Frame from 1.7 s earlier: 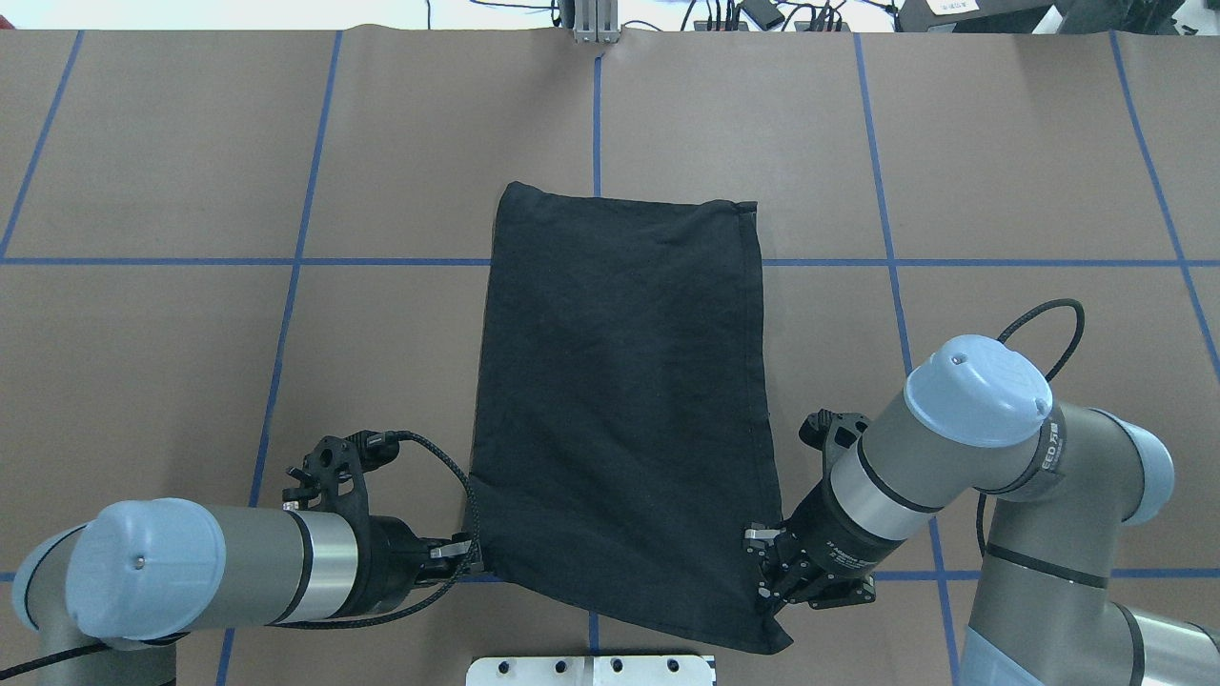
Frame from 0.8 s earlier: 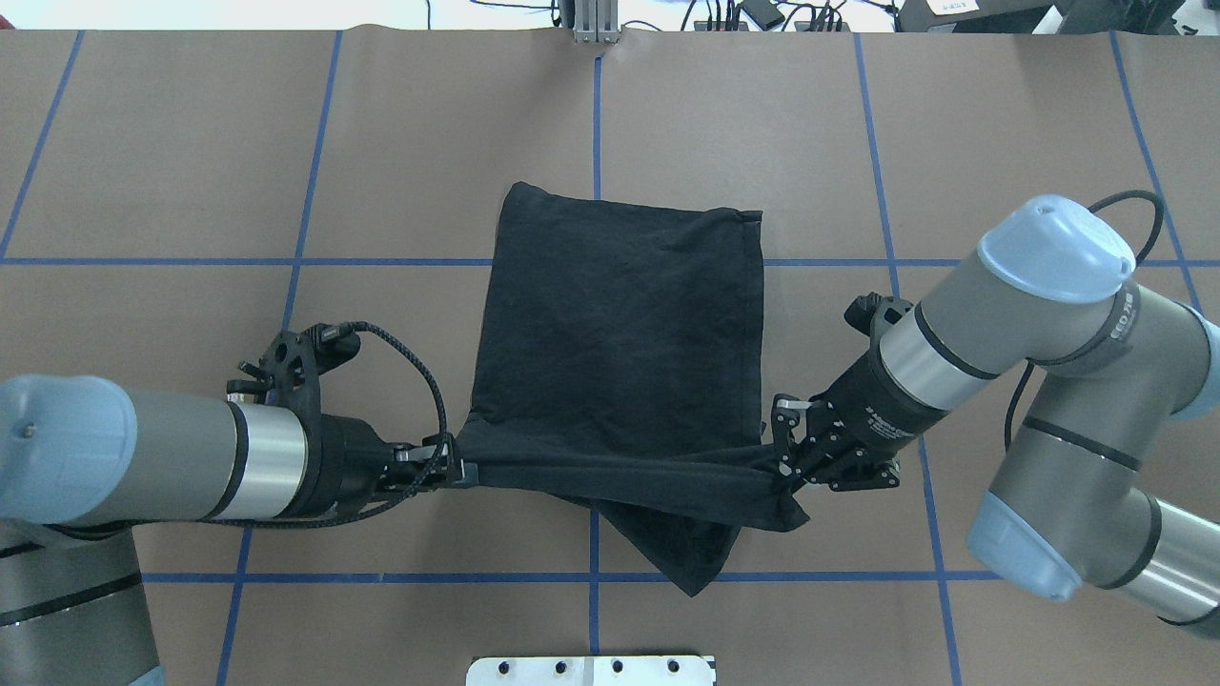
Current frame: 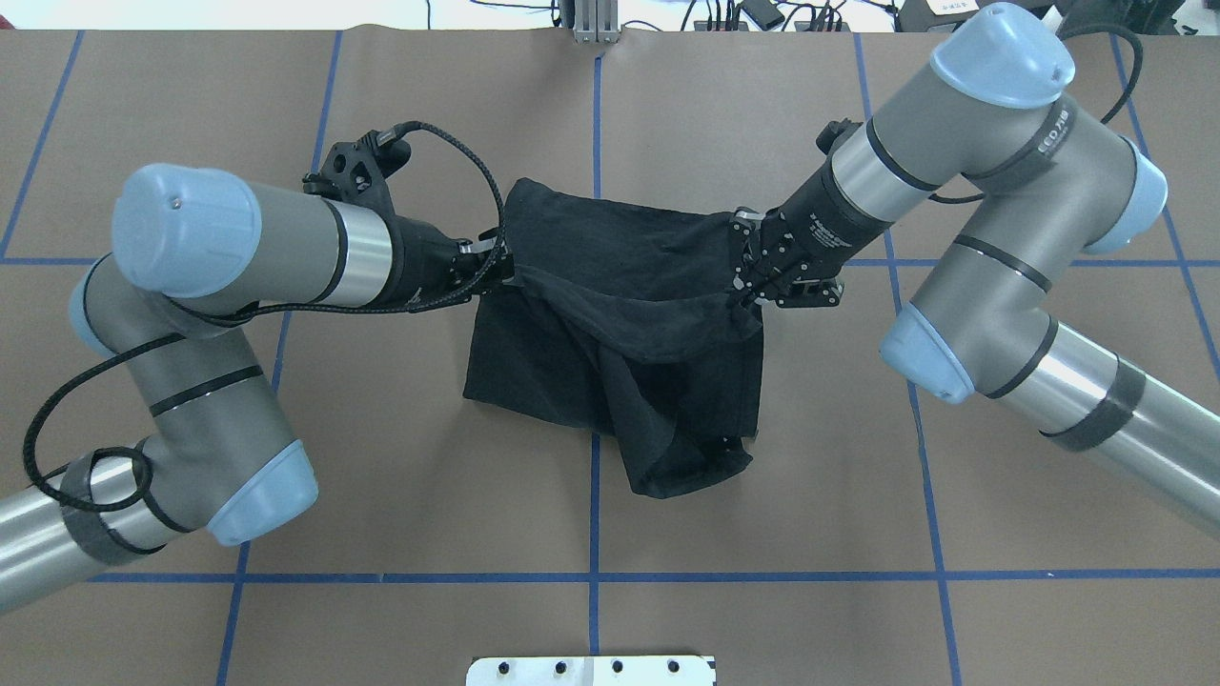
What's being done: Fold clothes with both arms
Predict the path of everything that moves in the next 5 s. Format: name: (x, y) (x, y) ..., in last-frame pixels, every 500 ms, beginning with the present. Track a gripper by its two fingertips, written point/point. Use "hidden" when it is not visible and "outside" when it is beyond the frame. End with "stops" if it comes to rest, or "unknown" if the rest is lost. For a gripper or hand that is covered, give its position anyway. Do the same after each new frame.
black garment: (621, 326) (618, 309) (617, 296) (619, 290) (618, 281) stops
robot's left gripper: (514, 279)/(517, 277) (513, 215)/(515, 213) (509, 205)/(512, 204) (527, 192)/(529, 190) (521, 183)/(523, 182) (536, 170)/(539, 168) (530, 159)/(570, 124) (487, 118)/(538, 69) (418, 103)/(472, 55) (308, 133)/(369, 97) (273, 154)/(334, 120)
robot's right gripper: (730, 302)/(732, 304) (725, 253)/(727, 255) (744, 247)/(746, 249) (749, 245)/(751, 247) (752, 242)/(753, 244) (750, 239)/(752, 240) (754, 200)/(780, 220) (727, 169)/(784, 213) (623, 186)/(688, 225) (530, 274)/(608, 282) (533, 364)/(603, 343)

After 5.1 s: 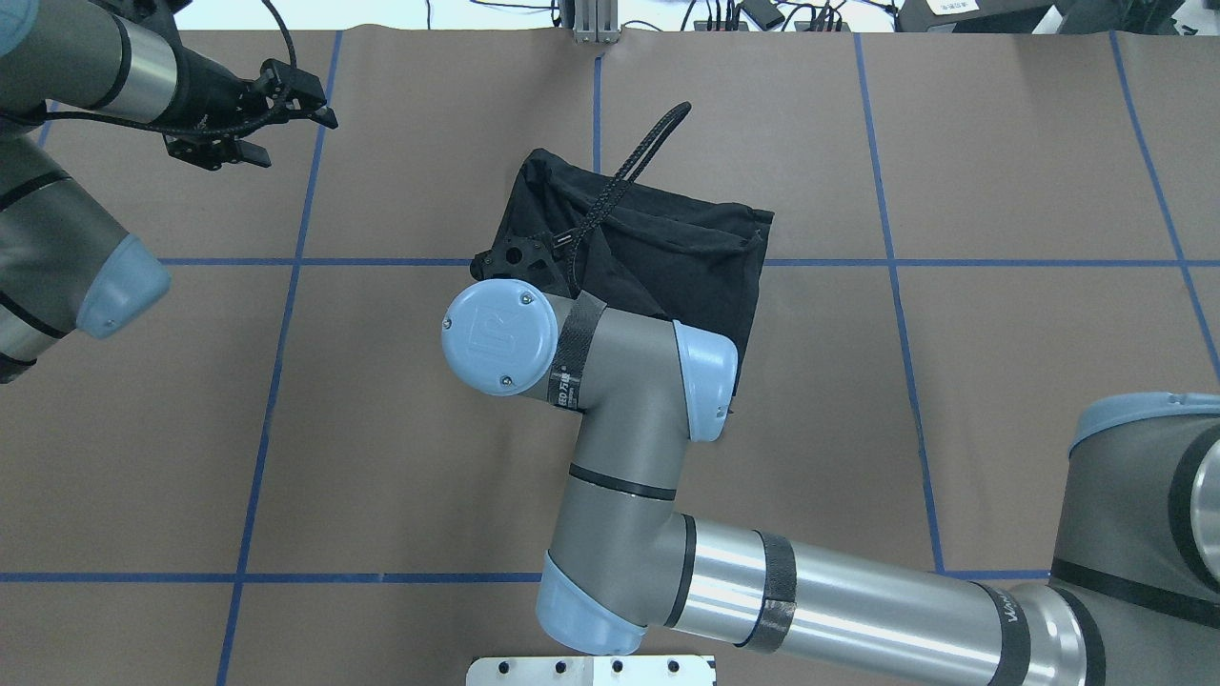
black garment: (620, 274) (620, 274) (620, 274) (620, 274) (620, 274) (620, 274) (620, 274) (618, 269) (633, 255) (641, 251) (647, 250)
robot's left gripper: (270, 157)/(332, 122) (259, 169)/(320, 135) (255, 173)/(316, 139) (256, 174)/(317, 140) (256, 174)/(318, 141) (259, 175)/(320, 142) (264, 172)/(325, 138) (272, 166)/(334, 131) (284, 157)/(345, 120) (290, 153)/(351, 116) (311, 145)/(371, 105)
robot's right gripper: (538, 364)/(605, 342) (560, 353)/(611, 329) (556, 355)/(603, 330) (563, 360)/(598, 341) (565, 355)/(584, 345) (572, 346)/(572, 346) (583, 297)/(583, 297) (663, 220)/(663, 220) (746, 168)/(746, 168) (766, 173)/(768, 171) (741, 172)/(783, 150)

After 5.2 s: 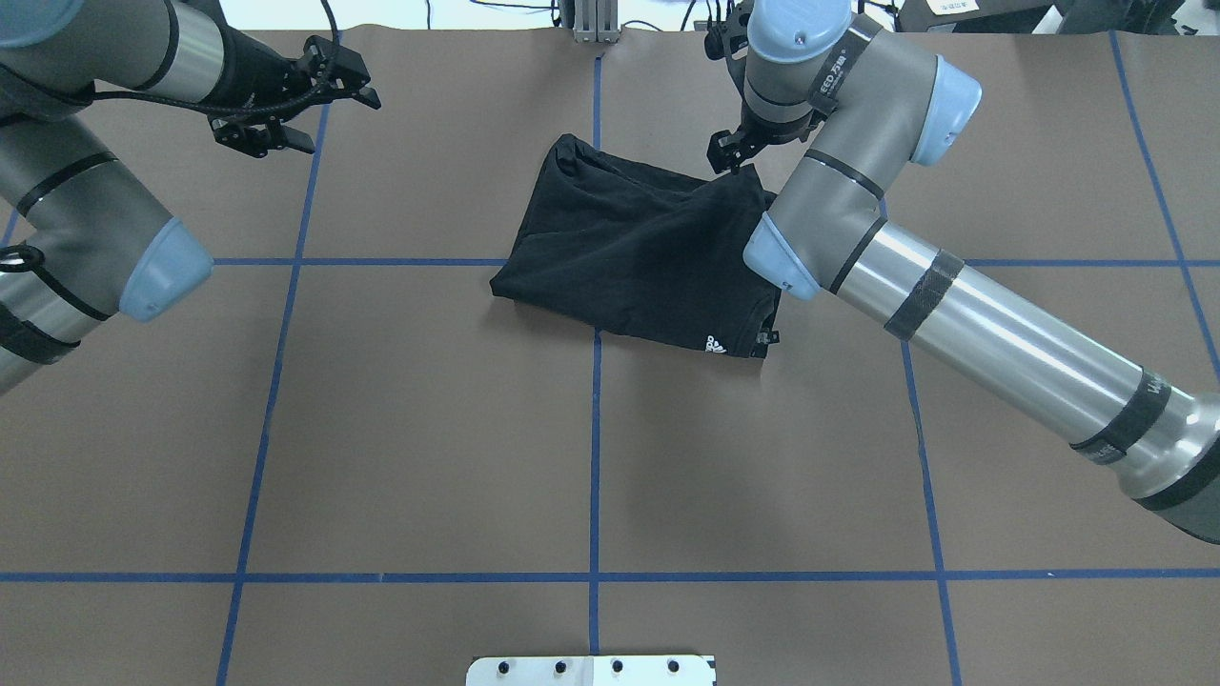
robot's left gripper: (314, 143)/(375, 103) (321, 137)/(382, 97) (326, 133)/(387, 93) (326, 133)/(387, 92) (279, 146)/(343, 117) (130, 122)/(202, 125) outside/(43, 117) outside outside outside outside
robot's right gripper: (736, 170)/(797, 140) (747, 203)/(807, 174) (780, 222)/(839, 193) (831, 184)/(891, 156) (948, 135)/(1015, 109) (1088, 137)/(1160, 111) (1165, 136)/outside outside outside outside outside

